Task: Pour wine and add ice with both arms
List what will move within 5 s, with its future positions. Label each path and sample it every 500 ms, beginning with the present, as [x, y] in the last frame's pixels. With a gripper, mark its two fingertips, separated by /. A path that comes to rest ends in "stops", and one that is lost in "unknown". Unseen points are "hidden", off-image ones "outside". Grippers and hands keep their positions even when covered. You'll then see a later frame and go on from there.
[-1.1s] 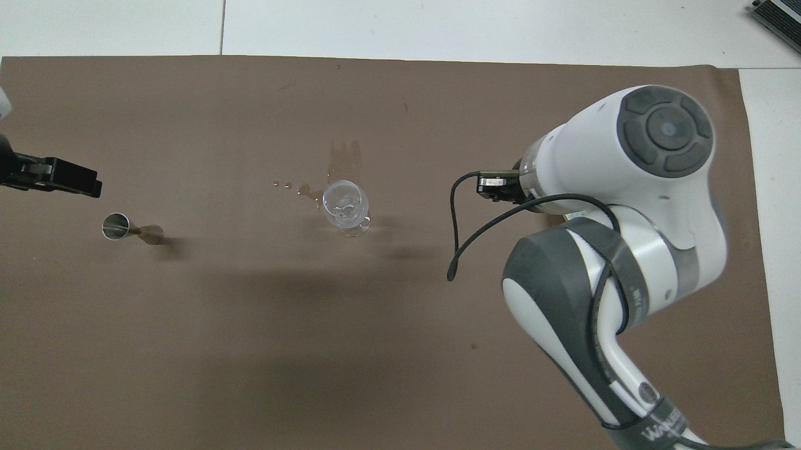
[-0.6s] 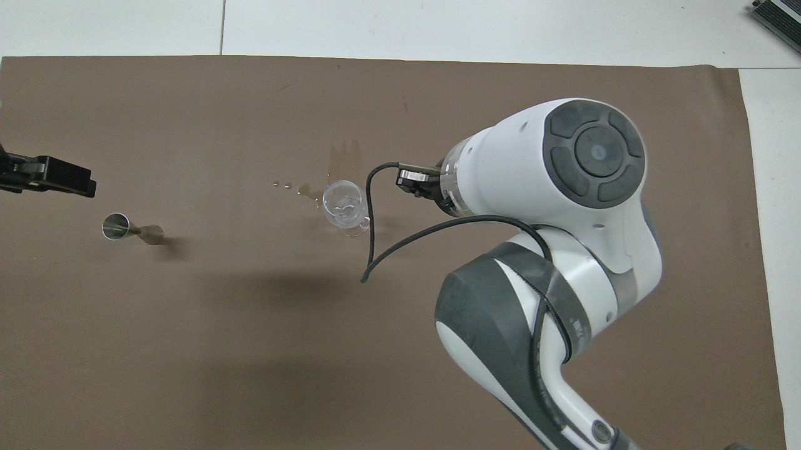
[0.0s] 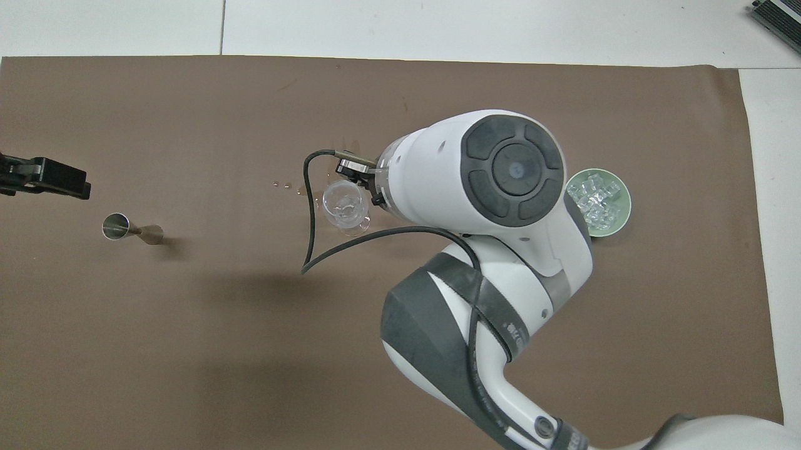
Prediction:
robot's left gripper: [82, 190]/[12, 187] [76, 190]/[5, 187] [75, 189]/[4, 186] [73, 185]/[1, 182] [72, 182]/[0, 179] [71, 179]/outside [71, 177]/outside stops
robot's right gripper: [382, 186]/[366, 180] [353, 198]/[337, 193] [347, 197]/[332, 192] [348, 198]/[333, 193] [349, 199]/[329, 193] [350, 198]/[324, 190] [350, 197]/[322, 188] [379, 167]/[321, 146] [507, 130]/[446, 113] [646, 125]/[578, 109] [743, 154]/[666, 141]

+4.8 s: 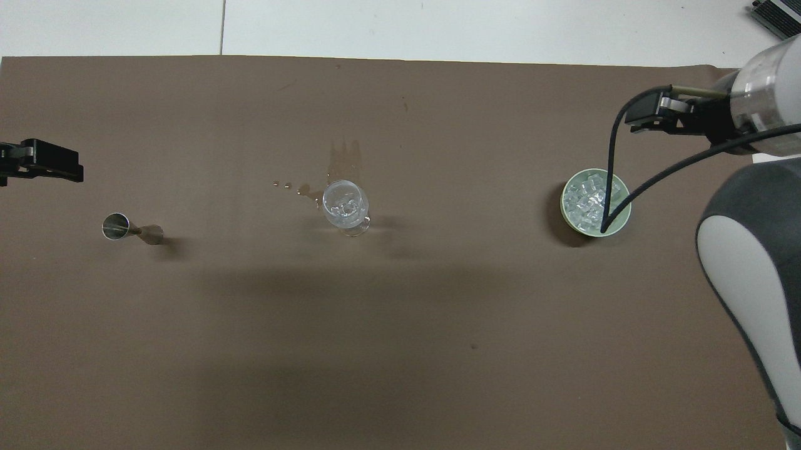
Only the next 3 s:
robot's right gripper: [711, 139]/[637, 124] outside/[724, 167] outside/[748, 188] outside/[743, 198] outside/[733, 212] stops

